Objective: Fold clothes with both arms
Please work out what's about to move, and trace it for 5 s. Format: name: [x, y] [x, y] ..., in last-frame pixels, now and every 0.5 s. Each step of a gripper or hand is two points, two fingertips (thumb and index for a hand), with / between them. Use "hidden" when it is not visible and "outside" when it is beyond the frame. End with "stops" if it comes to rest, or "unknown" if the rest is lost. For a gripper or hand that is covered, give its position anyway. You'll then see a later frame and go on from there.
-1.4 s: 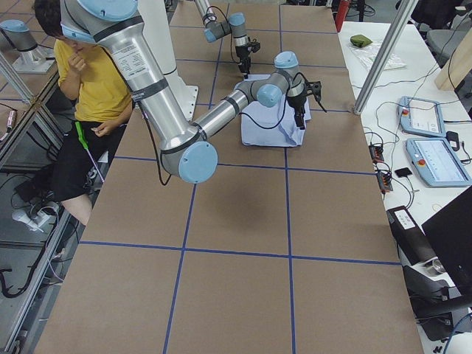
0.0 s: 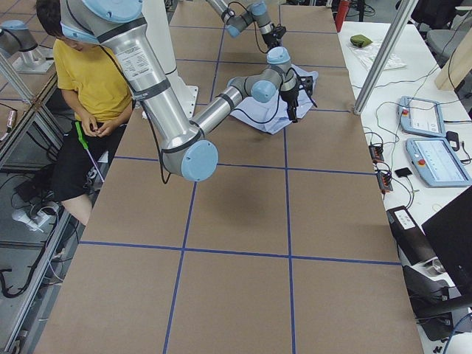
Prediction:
light blue shirt: [274, 100] [281, 97] [288, 93] [292, 90] stops
robot's left gripper: [280, 62]/[280, 62] [310, 62]/[309, 62] [318, 61]/[316, 65] [311, 56]/[306, 65] stops
robot's right gripper: [296, 107]/[295, 122] [288, 100]/[286, 115] [280, 97]/[278, 111] [274, 90]/[272, 103] [274, 88]/[274, 96] [271, 89]/[274, 93] [266, 94]/[271, 96] [267, 99]/[271, 100] [266, 97]/[269, 98] [264, 100]/[266, 100] [266, 101]/[267, 101]

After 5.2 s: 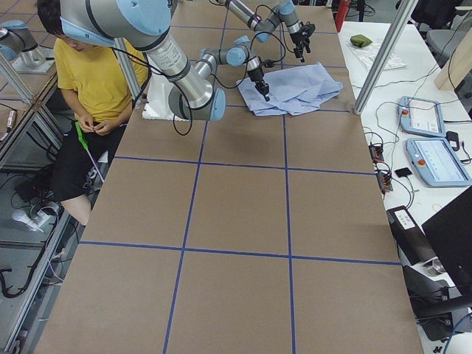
robot's right gripper: [268, 101]/[268, 101] [273, 112]/[273, 112] [280, 119]/[282, 120] [283, 107]/[287, 115] [280, 104]/[275, 116] [270, 108]/[258, 118] [262, 112]/[251, 122] [262, 114]/[253, 123] [264, 112]/[255, 120] [264, 112]/[256, 119] [261, 114]/[260, 116]

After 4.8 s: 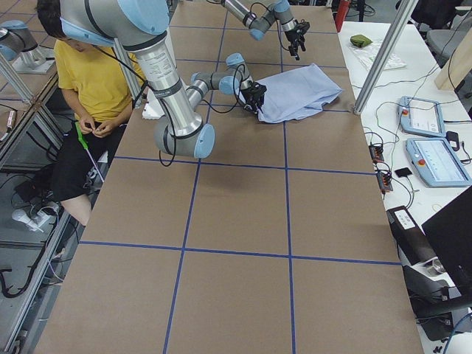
light blue shirt: [291, 94] [291, 94] [291, 94] [291, 94] [291, 94] [291, 94] [291, 93] [291, 93] [287, 95] [276, 101] [264, 102]
robot's left gripper: [304, 53]/[298, 62] [303, 53]/[298, 61] [277, 56]/[274, 60] [247, 72]/[249, 73] [239, 83]/[242, 84] [235, 88]/[239, 90] [237, 90]/[240, 92] [240, 91]/[241, 91] [240, 90]/[240, 90] [231, 78]/[231, 78] [221, 56]/[221, 56]
robot's right gripper: [263, 113]/[258, 117] [261, 112]/[260, 113] [261, 112]/[261, 112] [261, 112]/[261, 112] [262, 111]/[261, 111] [262, 111]/[261, 112] [262, 111]/[262, 111] [262, 110]/[261, 111] [254, 109]/[254, 110] [229, 96]/[229, 97] [211, 91]/[211, 91]

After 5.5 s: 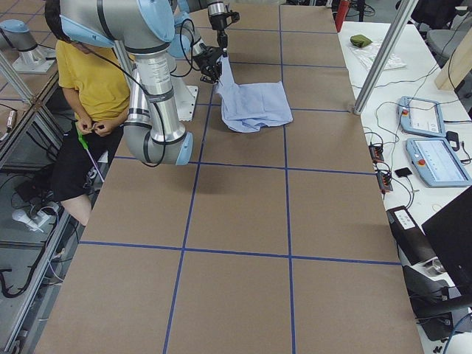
light blue shirt: [252, 103] [256, 103] [260, 103] [263, 105] [265, 106] stops
robot's left gripper: [225, 58]/[225, 58] [239, 60]/[239, 60] [259, 63]/[259, 63] [277, 72]/[277, 72] [281, 80]/[281, 80] [282, 76]/[282, 79] [276, 52]/[273, 57] [275, 21]/[268, 28] outside outside outside
robot's right gripper: [219, 88]/[219, 88] [243, 87]/[243, 87] [266, 90]/[265, 90] [280, 97]/[280, 98] [284, 105]/[284, 106] [289, 97]/[285, 104] [294, 89]/[289, 102] [297, 115]/[297, 129] [289, 169]/[297, 188] [243, 219]/[247, 244] [227, 228]/[227, 254]

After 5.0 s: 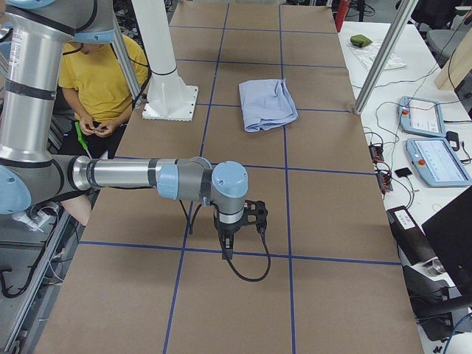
hand on the left: [93, 126]/[94, 132] [95, 126]/[96, 130] [95, 125]/[97, 130] [95, 125]/[97, 130] [95, 126]/[96, 130] [94, 127]/[95, 131] [93, 127]/[94, 132] [94, 126]/[95, 131] [96, 123]/[98, 128] [98, 120]/[100, 125] [99, 119]/[102, 123]
hand on the right: [97, 128]/[95, 133] [98, 127]/[97, 133] [99, 126]/[97, 132] [98, 124]/[97, 130] [98, 124]/[97, 130] [98, 125]/[97, 131] [98, 126]/[98, 131] [99, 122]/[98, 129] [101, 117]/[97, 125] [102, 111]/[96, 121] [97, 106]/[89, 114]

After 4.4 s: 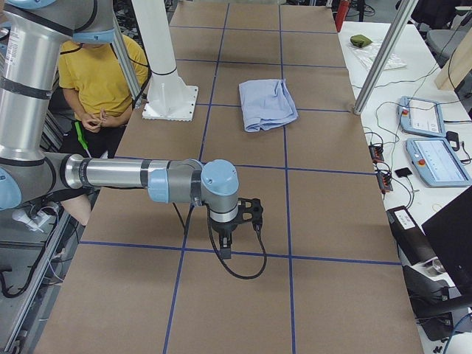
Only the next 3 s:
hand on the left: [98, 120]/[100, 125] [99, 119]/[101, 124] [100, 117]/[103, 122] [100, 116]/[105, 120] [94, 122]/[96, 128] [87, 127]/[86, 137] [84, 131]/[81, 141]
hand on the right: [103, 112]/[97, 122] [98, 107]/[91, 115] [93, 101]/[84, 107] [89, 95]/[78, 100] [90, 107]/[84, 112] [91, 120]/[89, 125] [92, 126]/[92, 131]

